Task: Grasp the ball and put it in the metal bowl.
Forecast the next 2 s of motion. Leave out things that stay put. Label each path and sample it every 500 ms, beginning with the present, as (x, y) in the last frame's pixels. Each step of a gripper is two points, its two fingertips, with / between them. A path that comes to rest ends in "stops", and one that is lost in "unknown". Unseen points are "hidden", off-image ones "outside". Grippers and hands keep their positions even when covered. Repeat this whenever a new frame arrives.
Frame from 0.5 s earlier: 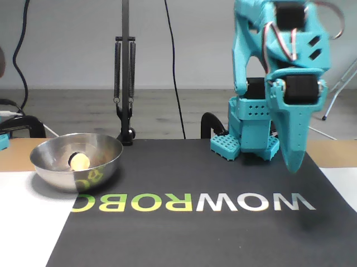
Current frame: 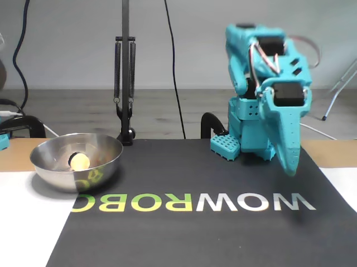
gripper: (292, 171)/(294, 169) (292, 164)/(293, 161) (277, 174)/(278, 172) stops

